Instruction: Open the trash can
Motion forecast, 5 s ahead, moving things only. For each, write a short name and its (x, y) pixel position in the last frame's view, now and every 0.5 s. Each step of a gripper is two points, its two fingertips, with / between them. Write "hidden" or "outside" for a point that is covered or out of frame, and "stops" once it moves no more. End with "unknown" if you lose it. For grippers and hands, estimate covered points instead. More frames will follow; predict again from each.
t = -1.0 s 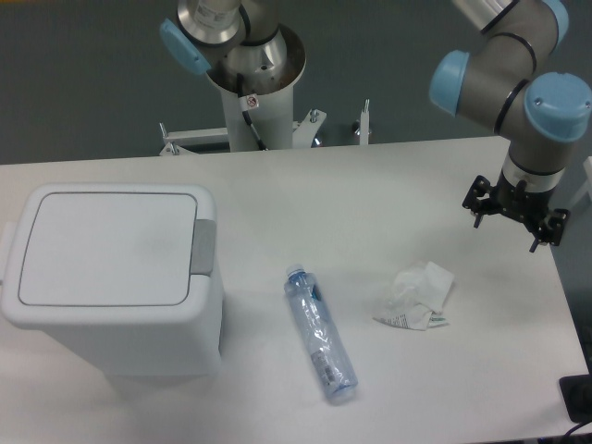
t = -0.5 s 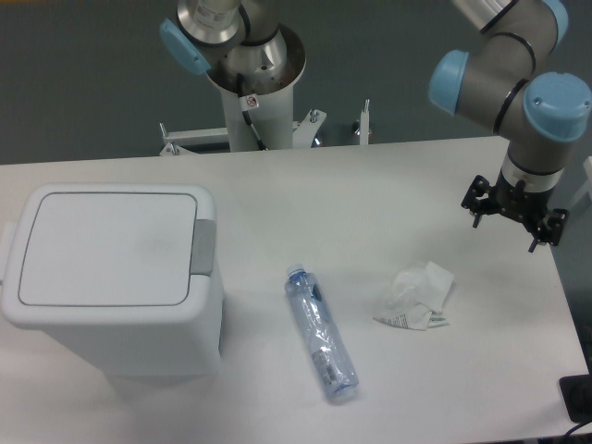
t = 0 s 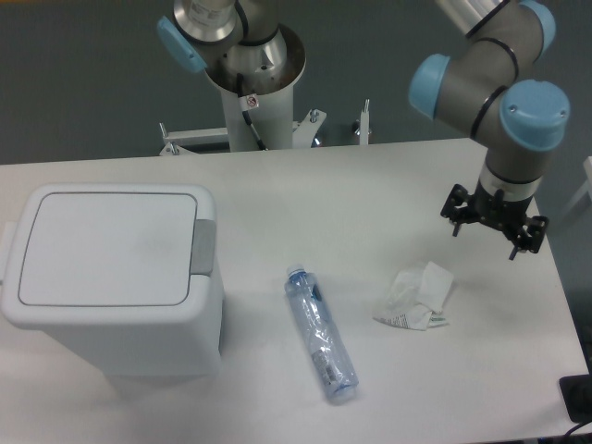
white trash can lid: (108, 249) (108, 249) (108, 249) (108, 249) (108, 249) (108, 249) (108, 249) (82, 238) (36, 218) (15, 212) (15, 212)
gripper: (510, 255)/(458, 234) (481, 269)/(426, 253) (435, 292)/(378, 280) (381, 303)/(322, 287) (337, 271)/(272, 248) (285, 271)/(219, 244) (282, 277)/(219, 250) (277, 279)/(214, 252) (277, 279)/(214, 252) (285, 279)/(221, 254) (357, 270)/(291, 251)

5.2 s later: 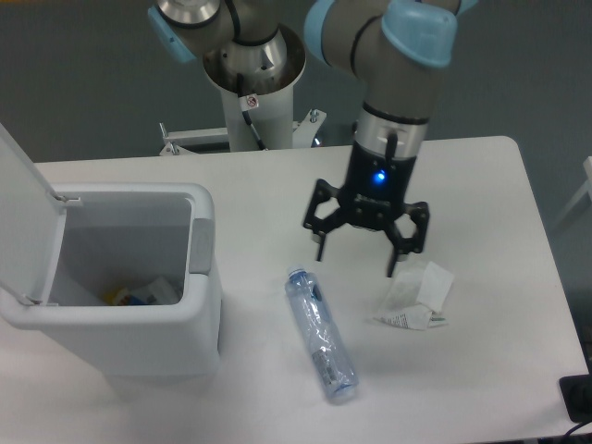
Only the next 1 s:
gripper: (383, 272)/(319, 257) (475, 271)/(414, 259) (516, 269)/(460, 251)

